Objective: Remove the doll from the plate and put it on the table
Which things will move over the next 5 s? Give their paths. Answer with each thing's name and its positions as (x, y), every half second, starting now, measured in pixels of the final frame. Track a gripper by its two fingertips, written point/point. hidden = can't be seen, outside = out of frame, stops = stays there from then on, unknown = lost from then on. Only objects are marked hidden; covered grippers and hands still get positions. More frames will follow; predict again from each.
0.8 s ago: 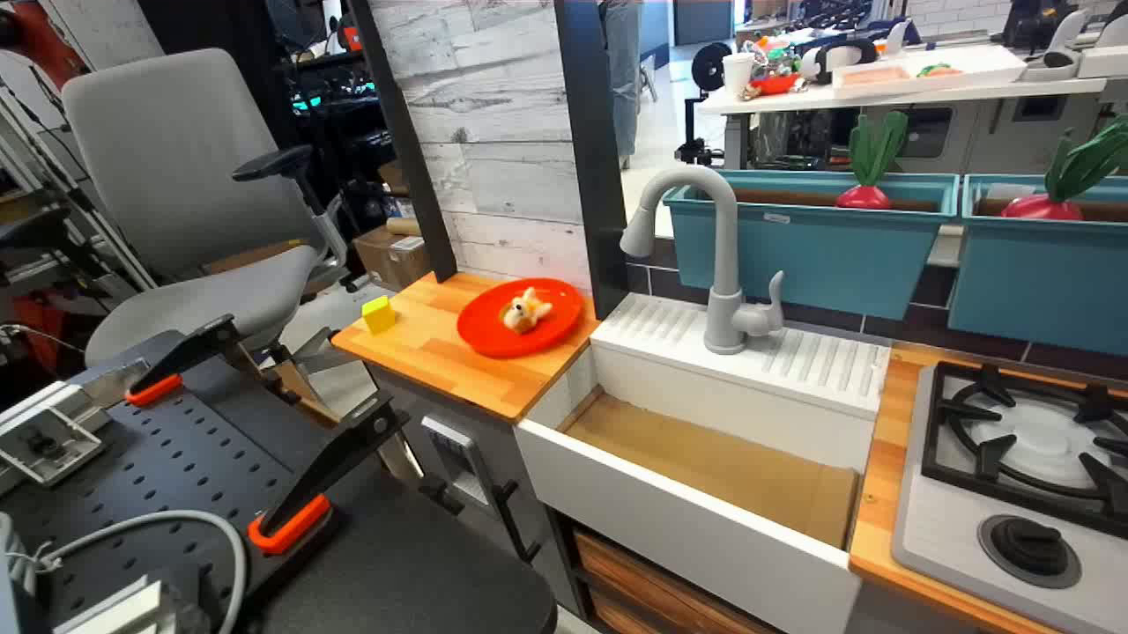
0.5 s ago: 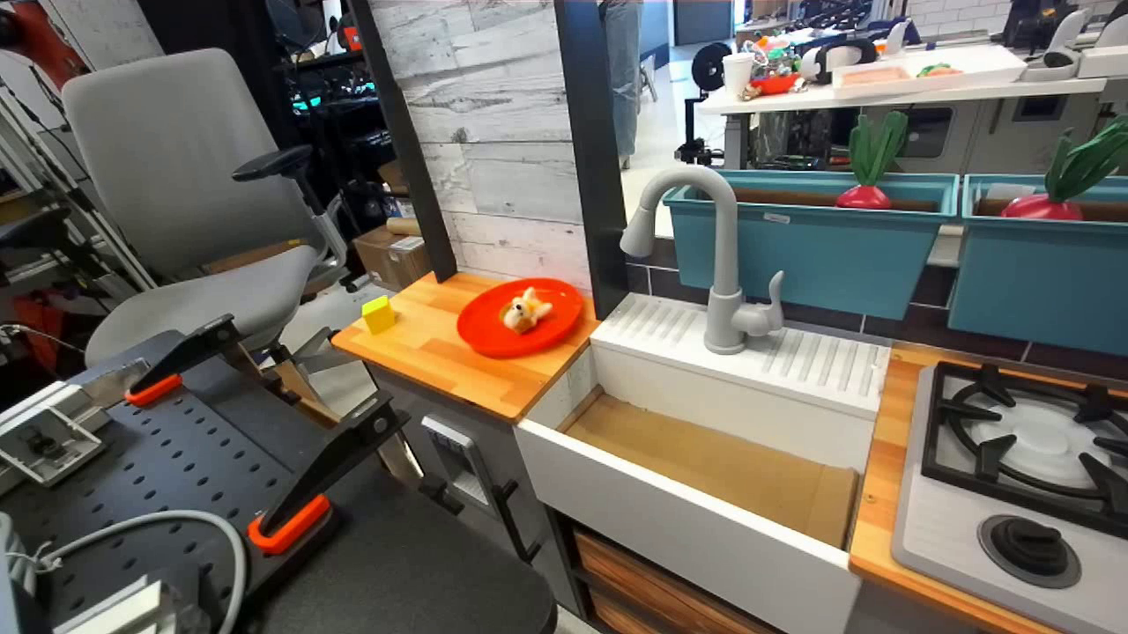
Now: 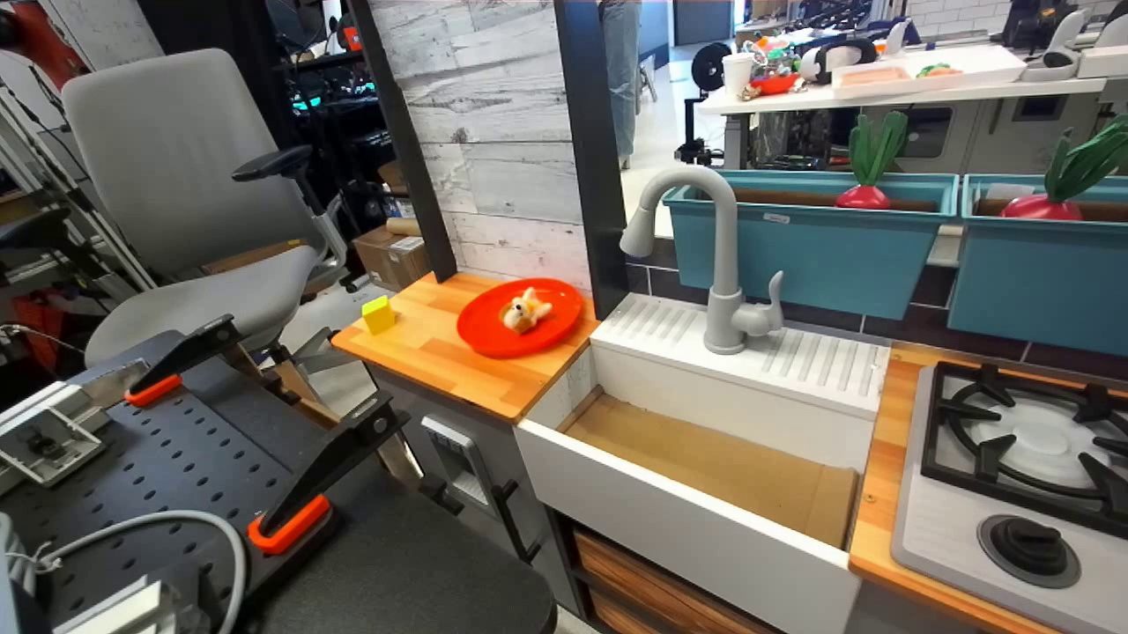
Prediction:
small tan plush doll: (525, 310) (525, 310) (525, 310) (526, 311) (527, 312) (529, 312) (534, 310) (543, 297) (550, 287) (504, 281) (455, 266)
gripper: outside (364, 33)/(285, 36) (465, 210)/(408, 194) (522, 283)/(477, 262) (530, 327)/(493, 303) (539, 337)/(503, 314) (535, 334)/(519, 326) (532, 312)/(531, 312) (528, 300)/(528, 300) (485, 275)/(485, 275) (433, 258)/(433, 258)

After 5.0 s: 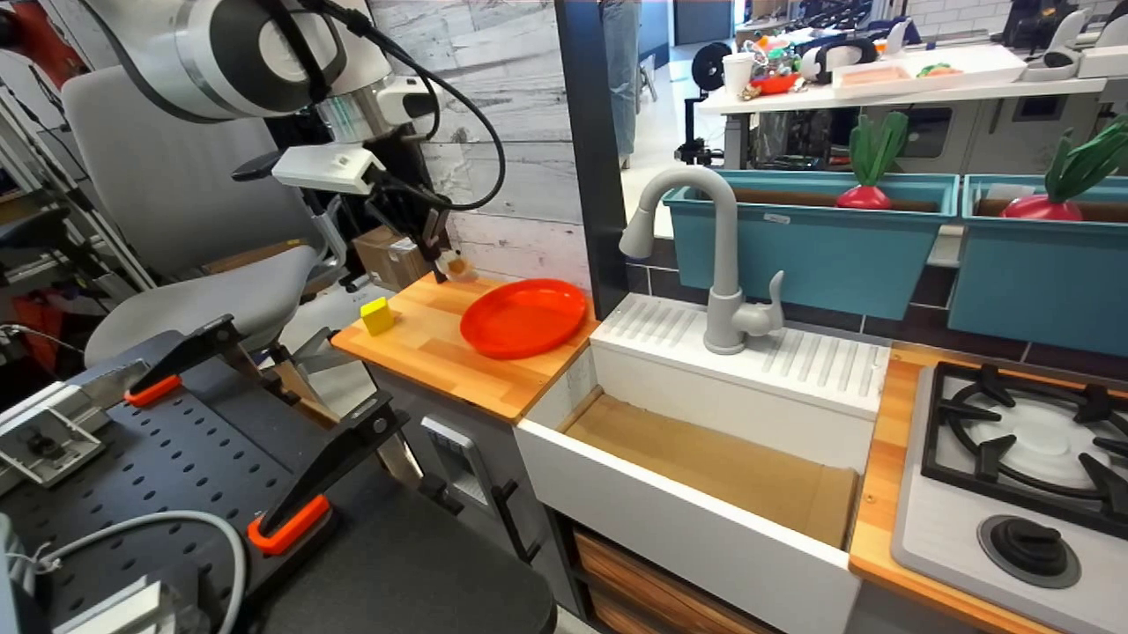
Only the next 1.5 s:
small tan plush doll: (455, 266) (438, 271) (443, 294) (439, 317)
gripper: (433, 258)/(433, 258) (420, 265)/(420, 265) (432, 286)/(431, 286) (449, 297)/(423, 292)

